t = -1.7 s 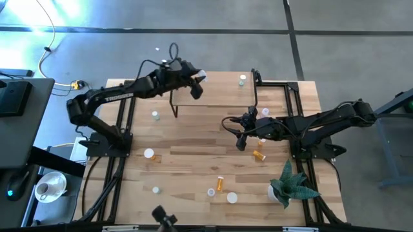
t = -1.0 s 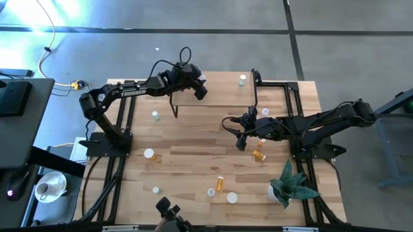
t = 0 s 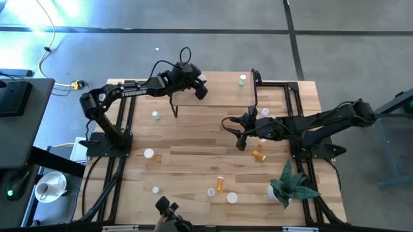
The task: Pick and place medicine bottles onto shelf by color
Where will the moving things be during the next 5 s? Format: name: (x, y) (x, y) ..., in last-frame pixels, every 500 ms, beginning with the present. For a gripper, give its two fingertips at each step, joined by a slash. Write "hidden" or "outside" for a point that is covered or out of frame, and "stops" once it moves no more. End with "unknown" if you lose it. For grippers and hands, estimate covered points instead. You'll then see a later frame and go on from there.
small orange pill bottle: (261, 142) (261, 142) (261, 142) (261, 142) (261, 142) (261, 142) hidden hidden hidden hidden (249, 142)
robot's left gripper: (200, 75)/(205, 81) (195, 68)/(201, 74) (184, 86)/(189, 94) (191, 115)/(193, 124) (192, 125)/(193, 134) stops
robot's right gripper: (226, 128)/(229, 120) (226, 128)/(229, 120) (230, 131)/(233, 123) (242, 135)/(245, 128) (263, 120)/(268, 115) (265, 135)/(271, 131) (261, 139)/(267, 135) (258, 139)/(264, 136) (259, 142)/(265, 138) (261, 140)/(263, 138) (252, 143)/(255, 141)

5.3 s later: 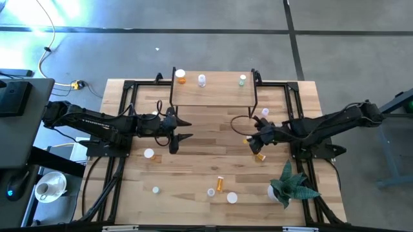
small orange pill bottle: (247, 140) (243, 105) hidden (225, 80) (225, 81) (225, 82) (225, 82) (225, 82) (225, 82) hidden (225, 82)
robot's left gripper: (192, 125)/(193, 135) (191, 125)/(193, 135) (191, 126)/(192, 135) (191, 126)/(192, 135) (191, 126)/(192, 135) (191, 126)/(192, 135) (191, 126)/(192, 135) (191, 126)/(192, 135) (191, 126)/(192, 135) (185, 127)/(186, 136) (176, 133)/(178, 142)
robot's right gripper: (247, 139)/(249, 137) (243, 105)/(246, 103) (231, 82)/(234, 80) (222, 80)/(225, 78) (223, 80)/(226, 78) (222, 82)/(225, 80) (222, 83)/(225, 80) (222, 83)/(227, 80) (221, 77)/(226, 73) (228, 92)/(232, 85) (238, 113)/(242, 105)

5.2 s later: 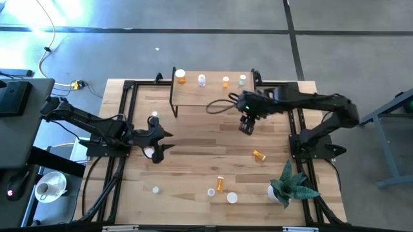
robot's left gripper: (173, 136)/(174, 145) (169, 137)/(171, 146) (169, 138)/(170, 147) (168, 136)/(170, 145) (163, 146)/(163, 156) (158, 152)/(158, 162) (149, 147)/(150, 158) stops
robot's right gripper: (241, 119)/(244, 112) (246, 128)/(250, 121) (246, 128)/(250, 121) (246, 128)/(250, 121) (245, 128)/(249, 121) (245, 128)/(248, 121) stops

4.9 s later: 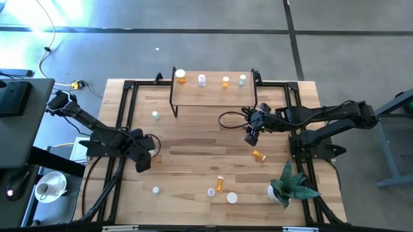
large orange pill bottle: (150, 154) (150, 155) (151, 155) (165, 144) (170, 101) (176, 79) (180, 85) (181, 88) stops
robot's left gripper: (148, 147)/(150, 157) (148, 148)/(151, 157) (149, 150)/(151, 158) (163, 137)/(164, 146) (167, 96)/(171, 104) (172, 78)/(176, 85) (178, 86)/(182, 94) (178, 86)/(182, 93) (178, 86)/(182, 93) (178, 86)/(183, 94) (176, 76)/(182, 85)

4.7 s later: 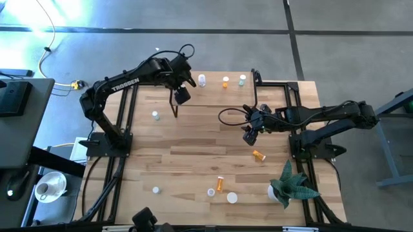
robot's left gripper: (178, 83)/(183, 92) (175, 78)/(180, 88) (175, 99)/(178, 109) (184, 124)/(184, 135) (186, 139)/(186, 150) (186, 140)/(186, 152) (186, 140)/(186, 152) (186, 139)/(186, 151) (185, 139)/(186, 151) (185, 139)/(186, 151) (182, 139)/(182, 151)
robot's right gripper: (241, 127)/(245, 121) (241, 130)/(245, 124) (236, 142)/(238, 134) (222, 170)/(221, 162) (215, 188)/(213, 179) (213, 195)/(208, 184) (212, 198)/(208, 188) (212, 198)/(208, 188) (212, 198)/(208, 188) (213, 196)/(210, 188) (210, 193)/(208, 187)

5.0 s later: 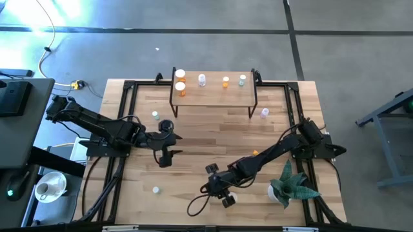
white medicine bottle: hidden hidden hidden (195, 94) (197, 93) (199, 91) (202, 89) stops
robot's left gripper: (182, 139)/(182, 151) (175, 135)/(175, 146) (175, 134)/(175, 146) (175, 134)/(175, 146) (174, 135)/(174, 147) (174, 135)/(174, 147) (174, 135)/(174, 147) (174, 135)/(174, 146) (174, 135)/(174, 146) (168, 137)/(170, 148) (162, 151)/(162, 162)
robot's right gripper: (210, 193)/(208, 187) (197, 161)/(195, 155) (188, 131)/(187, 124) (193, 103)/(194, 96) (199, 90)/(201, 85) (200, 90)/(201, 85) (199, 92)/(201, 87) (199, 91)/(203, 84) (201, 91)/(205, 84) (209, 103)/(211, 94) (211, 126)/(211, 116)

